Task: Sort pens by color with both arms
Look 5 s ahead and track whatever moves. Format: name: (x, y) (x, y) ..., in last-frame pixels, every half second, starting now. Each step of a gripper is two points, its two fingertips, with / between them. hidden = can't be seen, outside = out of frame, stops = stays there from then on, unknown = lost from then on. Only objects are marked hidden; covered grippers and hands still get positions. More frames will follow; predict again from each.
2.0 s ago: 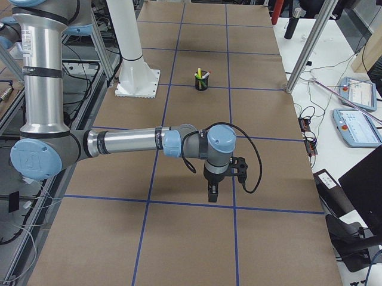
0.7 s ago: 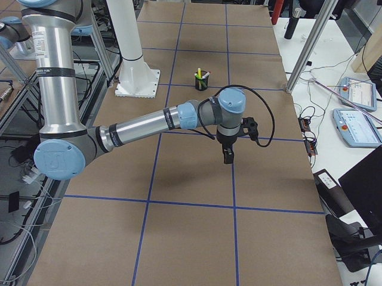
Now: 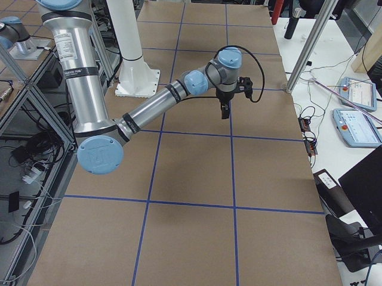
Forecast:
blue marker: hidden (202, 82) (202, 82) (202, 82) (202, 82) (202, 82) (202, 82) (202, 82) (202, 82) (203, 79) (206, 71)
robot's left gripper: outside outside/(226, 2) (227, 9)/(225, 13) (227, 15)/(224, 18) stops
robot's right gripper: (222, 104)/(224, 120) (216, 80)/(215, 94) (207, 70)/(205, 82) (207, 68)/(206, 81) (206, 69)/(207, 81) (205, 73)/(206, 81) (206, 75)/(206, 81) (204, 75)/(204, 80) (203, 76)/(203, 78) (203, 70)/(203, 73) (205, 60)/(206, 63)

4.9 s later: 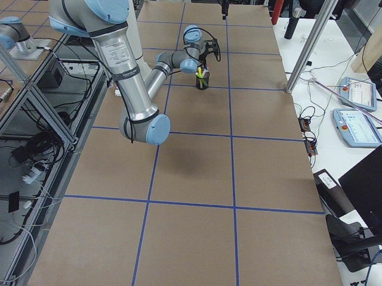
blue marker: (204, 70) (219, 75) (234, 79) (246, 83) (252, 91) (255, 105) (255, 104) (255, 100) (255, 97) stops
robot's left gripper: (226, 17)/(224, 21) (226, 17)/(224, 21) (226, 17)/(224, 21) (225, 18)/(223, 22) (225, 18)/(223, 22) (225, 18)/(223, 22) (226, 18)/(224, 22) (225, 26)/(224, 29) (218, 38)/(219, 43) (219, 51)/(220, 57) (215, 61)/(216, 67)
robot's right gripper: (205, 61)/(205, 64) (213, 62)/(213, 64) (228, 71)/(228, 73) (246, 81)/(246, 83) (255, 93)/(255, 95) (255, 97)/(254, 99) (254, 91)/(252, 101) (253, 89)/(251, 101) (251, 89)/(248, 101) (245, 92)/(244, 104) (244, 96)/(243, 109)

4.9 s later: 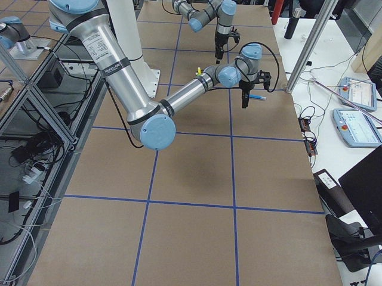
white marker with red cap: hidden hidden hidden hidden hidden hidden (215, 59) (230, 57) (244, 61) (257, 68) (268, 75)
robot's left gripper: (215, 60)/(216, 67) (212, 66)/(212, 70) (209, 69)/(210, 72) (209, 70)/(210, 72) (209, 70)/(209, 72) (210, 63)/(210, 64) (218, 51)/(218, 52) (230, 47)/(230, 48) (248, 52)/(249, 52) (263, 60)/(264, 60) (265, 65)/(266, 66)

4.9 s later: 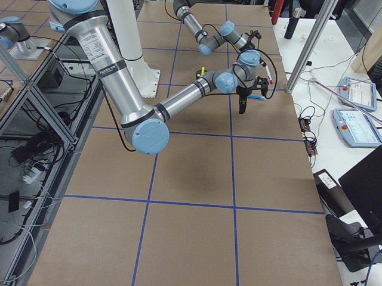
white marker with red cap: (269, 74) (263, 79) (258, 84) (253, 88) stops
robot's left gripper: (265, 65)/(266, 66) (266, 66)/(266, 67) (262, 70)/(262, 71) (257, 74)/(258, 75) (255, 72)/(256, 75) (250, 68)/(251, 73) (240, 56)/(239, 62) (228, 40)/(226, 46) (223, 34)/(220, 39) stops
robot's right gripper: (241, 100)/(241, 113) (241, 99)/(241, 112) (241, 98)/(241, 111) (241, 98)/(241, 112) (241, 98)/(241, 112) (241, 95)/(241, 108) (238, 89)/(238, 102) (227, 79)/(225, 92) (214, 70)/(212, 83) (203, 70)/(201, 81) (199, 73)/(198, 80)

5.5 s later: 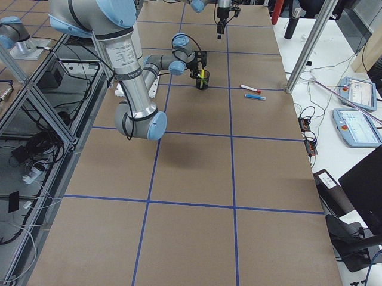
green highlighter: (202, 80) (202, 80) (202, 80) (202, 80) (202, 79) (203, 71) (206, 62) (223, 63) (240, 66) (256, 71) (259, 75)
robot's left gripper: (222, 35)/(219, 40) (222, 35)/(219, 40) (222, 35)/(219, 40) (222, 35)/(219, 40) (222, 35)/(219, 40) (222, 35)/(219, 40) (222, 35)/(219, 40) (222, 33)/(219, 38) (226, 28)/(221, 33) (228, 25)/(223, 30) (228, 25)/(223, 29)
robot's right gripper: (198, 73)/(198, 79) (200, 74)/(200, 78) (200, 73)/(200, 77) (199, 74)/(199, 78) (199, 75)/(199, 77) (200, 67)/(200, 70) (201, 56)/(201, 58) (216, 55)/(216, 57) (237, 60)/(236, 61) (252, 66)/(251, 67) (255, 70)/(255, 72)

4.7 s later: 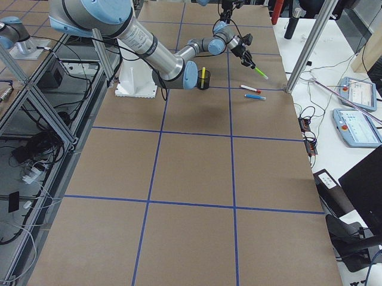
green highlighter: (261, 73) (258, 77) (255, 80) (252, 84) stops
robot's left gripper: (228, 25)/(223, 29) (228, 25)/(223, 29) (228, 25)/(223, 30) (227, 25)/(223, 30) (227, 26)/(223, 30) (222, 35)/(220, 39) (214, 49)/(213, 54) (211, 59)/(211, 63) (209, 63)/(208, 67) (206, 66)/(206, 69) (206, 68)/(206, 70)
robot's right gripper: (254, 67)/(254, 68) (255, 72)/(255, 73) (253, 72)/(252, 75) (253, 68)/(251, 75) (255, 66)/(254, 75) (253, 69)/(253, 79) (242, 78)/(244, 87) (231, 85)/(234, 95) stops

